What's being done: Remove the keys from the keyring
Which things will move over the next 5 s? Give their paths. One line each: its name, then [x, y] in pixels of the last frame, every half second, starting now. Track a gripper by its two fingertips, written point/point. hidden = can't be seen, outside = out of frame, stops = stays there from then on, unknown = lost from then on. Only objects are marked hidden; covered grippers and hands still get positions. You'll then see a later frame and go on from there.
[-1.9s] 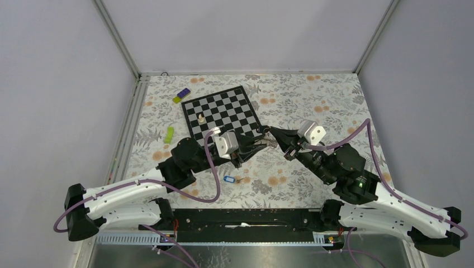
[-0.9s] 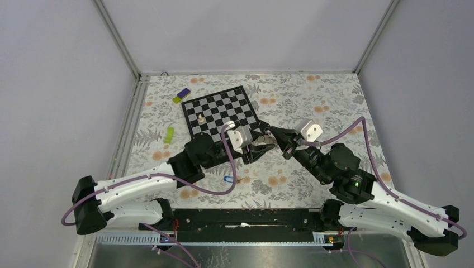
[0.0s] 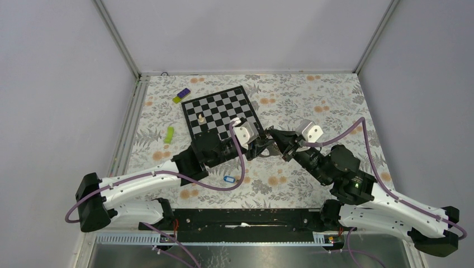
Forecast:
flat metal keyring plate: [269, 147] [267, 142] [267, 144] [268, 148] [269, 149] [267, 149] [260, 160] [250, 175] [241, 185] [230, 195] [226, 199]
key with black tag: [268, 131] [270, 133] [270, 137] [268, 133] [275, 135] [280, 136] [280, 146] [272, 160] [261, 171] [249, 187] [244, 195]
robot's left gripper: [271, 133]/[275, 139] [273, 136]/[274, 138] [271, 140]/[271, 142] [267, 146]/[269, 151] [265, 147]/[267, 151] [265, 149]/[265, 149] [266, 155]/[266, 155] [252, 171]/[252, 171] [242, 182]/[242, 182] [230, 193]/[230, 193] [227, 196]/[227, 196]
robot's right gripper: [270, 129]/[270, 129] [272, 130]/[272, 130] [275, 133]/[275, 133] [275, 134]/[275, 134] [274, 131]/[274, 131] [278, 132]/[278, 132] [280, 145]/[280, 145] [276, 157]/[276, 157] [265, 172]/[265, 172] [261, 178]/[263, 176] [253, 191]/[254, 187]

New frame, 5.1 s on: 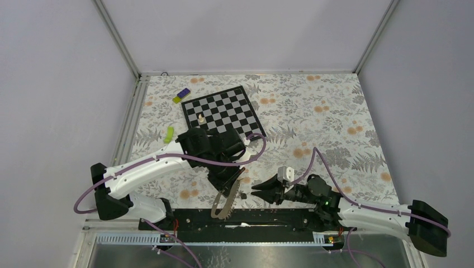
flat metal keyring plate: [225, 200] [226, 201] [226, 201] [227, 201] [227, 201] [228, 201] [233, 197] [243, 190] [260, 181] [264, 182] [263, 188]
key with black tag: [243, 195] [241, 197] [241, 198] [241, 198] [240, 197] [241, 197] [244, 190] [252, 181] [263, 173] [269, 176] [267, 180]
robot's left gripper: [227, 196]/[228, 196] [228, 196]/[228, 196] [229, 196]/[229, 196] [229, 196]/[230, 196] [230, 196]/[230, 196] [230, 196]/[230, 196] [232, 195]/[232, 195] [240, 191]/[240, 191] [247, 184]/[251, 192] [243, 165]/[244, 186] [255, 158]/[256, 172]
robot's right gripper: [251, 192]/[252, 188] [245, 195]/[245, 190] [241, 196]/[241, 192] [240, 193]/[240, 189] [239, 194]/[240, 189] [239, 193]/[239, 189] [241, 189]/[241, 189] [252, 180]/[252, 180] [264, 168]/[264, 168] [270, 167]/[270, 167] [272, 179]/[272, 179]

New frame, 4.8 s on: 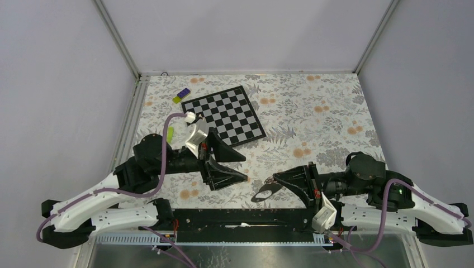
flat metal keyring plate: [267, 190] [256, 183] [267, 166] [266, 163] [268, 163] [270, 167] [258, 171] [260, 182] [257, 184] stops
key with black tag: [270, 182] [262, 176] [266, 159] [269, 157] [273, 158] [274, 164] [267, 174] [273, 185] [271, 185] stops
robot's left gripper: [247, 159]/[248, 176] [262, 165]/[262, 171] [263, 159]/[264, 167] [268, 154]/[270, 160] [260, 146]/[262, 152] [238, 139]/[241, 146] [234, 140]/[237, 146] [221, 142]/[228, 153] [251, 152]/[260, 170] [257, 165]/[260, 179] [262, 174]/[262, 174]
robot's right gripper: [273, 177]/[273, 177] [264, 171]/[264, 171] [269, 151]/[269, 151] [274, 145]/[274, 145] [275, 146]/[275, 146] [277, 154]/[277, 154] [272, 161]/[272, 161] [274, 175]/[274, 175] [267, 176]/[267, 176] stops

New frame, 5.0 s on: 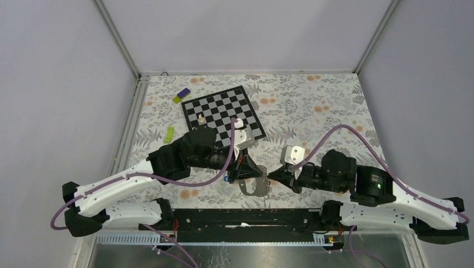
flat metal keyring plate: [254, 182] [247, 194] [227, 210] [237, 190] [241, 167] [242, 142] [244, 136] [246, 136] [246, 134] [254, 126] [270, 127]
key with black tag: [268, 183] [264, 191] [240, 206] [247, 185] [249, 166] [249, 147] [250, 142] [252, 142] [251, 139] [256, 131] [268, 135]
robot's left gripper: [262, 174]/[262, 174] [255, 185]/[255, 185] [235, 199]/[235, 199] [240, 185]/[240, 185] [231, 136]/[231, 136] [231, 128]/[231, 128] [234, 129]/[234, 129] [234, 129]/[234, 129] [232, 132]/[235, 125] [222, 132]/[229, 115] [201, 118]/[213, 116]
robot's right gripper: [269, 175]/[269, 175] [264, 184]/[264, 184] [260, 195]/[260, 190] [264, 185]/[267, 175] [258, 180]/[263, 162] [244, 168]/[251, 150] [240, 154]/[245, 142] [244, 141]/[247, 135] [245, 136]/[245, 136] [263, 130]/[263, 130] [282, 131]/[282, 131]

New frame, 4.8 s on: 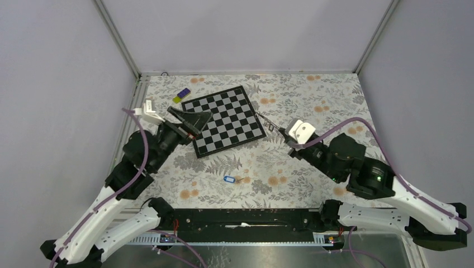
flat metal keyring plate: [270, 123] [271, 136] [271, 146] [272, 150] [273, 152] [274, 152] [274, 152] [275, 153] stops
key with black tag: [270, 128] [264, 148] [260, 159] [258, 157] [257, 160] [260, 158] [260, 158] stops
robot's left gripper: [202, 121]/[212, 112] [218, 126]/[228, 136] [228, 137]/[230, 150] [246, 152]/[246, 161] [251, 148]/[252, 155] [254, 153]/[254, 161] [257, 151]/[256, 164] [260, 150]/[260, 162] [261, 152]/[261, 160] [260, 147]/[260, 161] [259, 141]/[259, 156]
robot's right gripper: [280, 129]/[280, 129] [281, 140]/[281, 140] [281, 149]/[281, 149] [280, 151]/[280, 151] [281, 152]/[281, 152] stops

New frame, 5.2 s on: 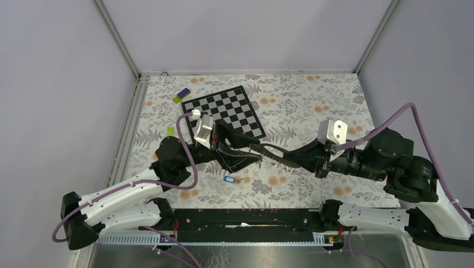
key with black tag: [260, 162] [259, 161] [256, 158] [254, 159] [252, 161] [253, 161] [256, 161] [260, 161] [261, 163] [262, 166] [258, 172]
robot's left gripper: [261, 142]/[261, 156] [261, 146]/[261, 153] [259, 148]/[259, 153] [257, 148]/[257, 153] [255, 152]/[255, 152] [254, 152]/[254, 153] [257, 146]/[258, 151] stops

